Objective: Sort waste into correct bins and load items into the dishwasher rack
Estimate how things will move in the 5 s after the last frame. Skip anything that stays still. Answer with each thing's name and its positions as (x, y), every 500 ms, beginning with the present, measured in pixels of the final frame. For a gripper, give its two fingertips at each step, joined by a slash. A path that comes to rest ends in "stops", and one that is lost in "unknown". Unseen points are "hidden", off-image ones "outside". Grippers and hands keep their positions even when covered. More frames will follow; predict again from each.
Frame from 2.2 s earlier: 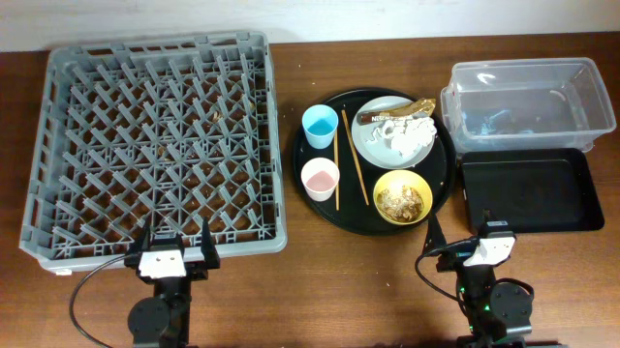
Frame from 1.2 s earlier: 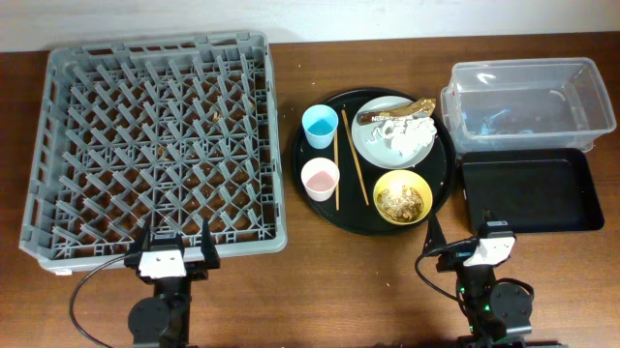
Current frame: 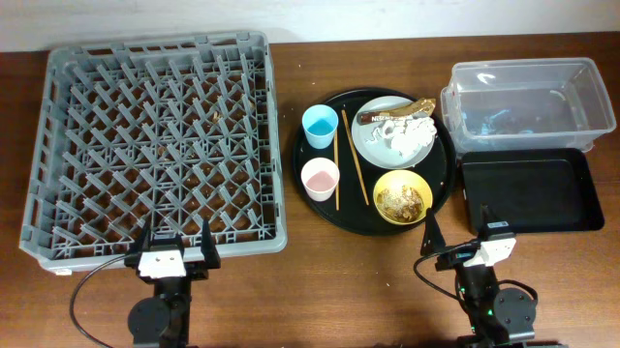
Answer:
large crumpled white napkin: (412, 135) (412, 135) (412, 135) (412, 135) (412, 135) (412, 135) (412, 135) (412, 135) (412, 135) (428, 122) (444, 108)
robot's left gripper: (151, 223)/(204, 219) (146, 215)/(205, 217) (132, 212)/(196, 213) (121, 188)/(188, 190) (116, 177)/(184, 178) (124, 162)/(189, 163) (125, 165)/(190, 166) (126, 168)/(191, 169) (137, 167)/(197, 167) stops
robot's right gripper: (430, 209)/(480, 203) (440, 204)/(495, 194) (439, 180)/(497, 168) (438, 175)/(497, 161) (432, 165)/(490, 147) (405, 138)/(453, 121) (384, 104)/(432, 103) (383, 138)/(422, 126) (387, 140)/(415, 131) (403, 151)/(403, 151) (489, 74)/(489, 74)

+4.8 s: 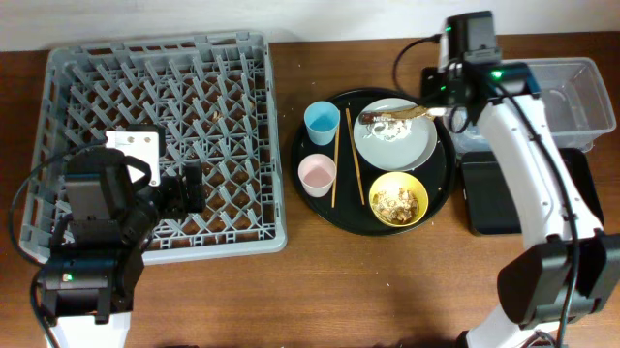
large crumpled white napkin: (444, 108) hidden hidden (482, 129) hidden (482, 129) (482, 129) (482, 129) (482, 129) (482, 129) hidden
small crumpled white napkin: (389, 129) (389, 129) (389, 129) hidden (416, 115) (481, 109) hidden hidden (485, 108) stops
brown and gold wrapper: (397, 115) (397, 115) (397, 115) (397, 116) (397, 120) (397, 120) (397, 120) (397, 120) (397, 120) (392, 128) (388, 142)
robot's right gripper: (439, 87)/(440, 87) (461, 81)/(508, 89) (379, 123)/(414, 119) (390, 139)/(390, 139) (459, 82)/(459, 82) (473, 90)/(517, 105) (412, 66)/(450, 86) (397, 108)/(426, 128) (394, 112)/(421, 131) (399, 127)/(399, 127) (378, 133)/(406, 140)

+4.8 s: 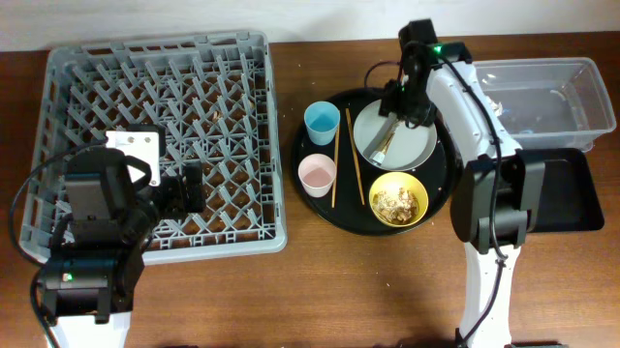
brown and gold wrapper: (384, 141) (394, 143) hidden hidden hidden (491, 95) stops
yellow bowl: (398, 199) (398, 199) (398, 199) (398, 199) (398, 199) (398, 199) (398, 199) (398, 199) (402, 203) (462, 167) (507, 159)
food scraps: (395, 206) (395, 206) (395, 206) (395, 206) (395, 206) (395, 206) (395, 206) (395, 206) (399, 210) (463, 176) (507, 184)
robot's right gripper: (387, 113)/(409, 118) (394, 134)/(395, 134) (493, 52)/(519, 70) (423, 88)/(456, 96) (343, 132)/(369, 132) (320, 173)/(341, 171) (327, 176)/(340, 175) (364, 178)/(384, 178) (370, 207)/(377, 207) (420, 151)/(421, 151) (513, 145)/(513, 145)

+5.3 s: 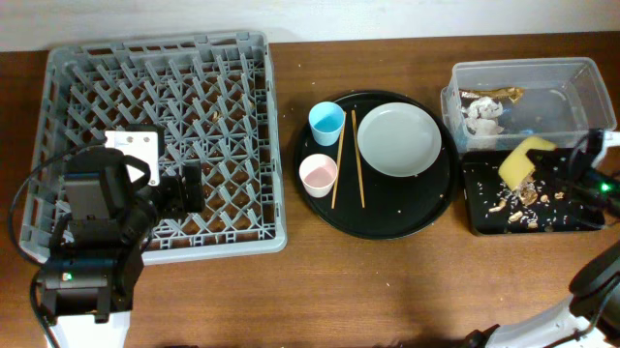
yellow bowl: (524, 161) (539, 164) (469, 177) (401, 194) (398, 199) stops
pink cup: (318, 175) (318, 175) (318, 175) (319, 178) (310, 171) (290, 152) (271, 133) (248, 144) (241, 175) (250, 196) (250, 196)
blue cup: (326, 124) (326, 124) (326, 124) (324, 126) (323, 128) (323, 128) (323, 128) (323, 128) (323, 128) (325, 126) (341, 116)
robot's left gripper: (139, 166)/(199, 166) (140, 167)/(199, 167) (140, 167)/(199, 167) (140, 167)/(199, 167) (182, 166)/(227, 172) (266, 141)/(278, 144) (277, 149)/(274, 149) (239, 125)/(248, 118) (232, 184)/(257, 182) (214, 143)/(255, 141) (228, 143)/(270, 139)
robot's right gripper: (529, 153)/(529, 153) (567, 151)/(567, 151) (537, 151)/(537, 151) (371, 205)/(375, 205) (324, 175)/(348, 172) (342, 120)/(342, 120) (290, 143)/(292, 142) (361, 122)/(389, 122) (367, 134)/(395, 135) (333, 106)/(357, 107) (379, 106)/(380, 106)

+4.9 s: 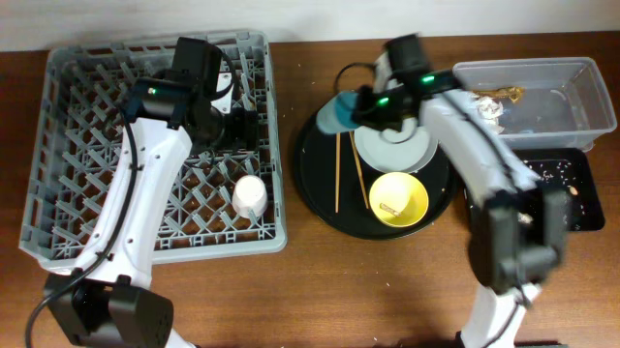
yellow bowl: (398, 199) (398, 199) (398, 199) (398, 199) (398, 199) (398, 199) (397, 201) (368, 188) (248, 96) (235, 98) (241, 101)
blue cup: (338, 113) (361, 133) (329, 128) (296, 122) (263, 117) (249, 146) (252, 150) (252, 150) (252, 150) hidden (252, 150)
robot's left gripper: (219, 142)/(260, 139) (265, 136)/(284, 124) (297, 136)/(295, 127) (291, 134)/(288, 124) (273, 123)/(271, 117) (226, 130)/(253, 131) (305, 141)/(341, 148) (365, 179)/(365, 179) (207, 77)/(207, 77) (221, 89)/(237, 96) (340, 137)/(371, 139)
robot's right gripper: (357, 117)/(357, 117) (370, 132)/(371, 132) (296, 121)/(296, 121) (291, 129)/(291, 129) (296, 131)/(305, 131) (379, 145)/(423, 146) (482, 100)/(534, 118) (505, 115)/(555, 139) stops

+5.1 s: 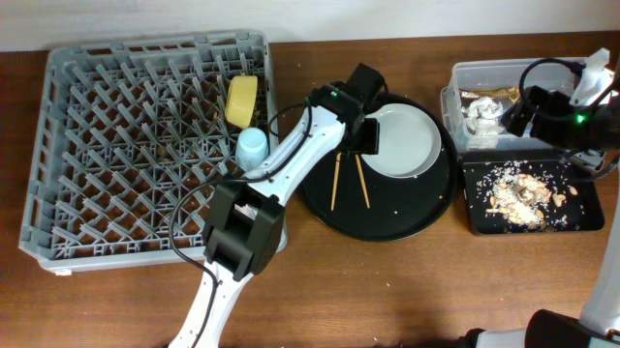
grey plate: (399, 140) (400, 140) (403, 140) (324, 115) (246, 90) (198, 74) stops
wooden chopstick: (337, 161) (337, 161) (337, 161) (337, 161) (338, 160) (338, 159) (338, 159) (337, 154) (304, 155) (223, 179) (207, 181)
robot's left gripper: (350, 145)/(376, 145) (367, 158)/(385, 158) (370, 157)/(385, 157) (367, 130)/(367, 130) (111, 17)/(111, 17) (159, 57)/(186, 61) (299, 104)/(334, 112) (332, 162)/(342, 164) (257, 131)/(257, 131) (199, 179)/(213, 177) (336, 142)/(357, 144)

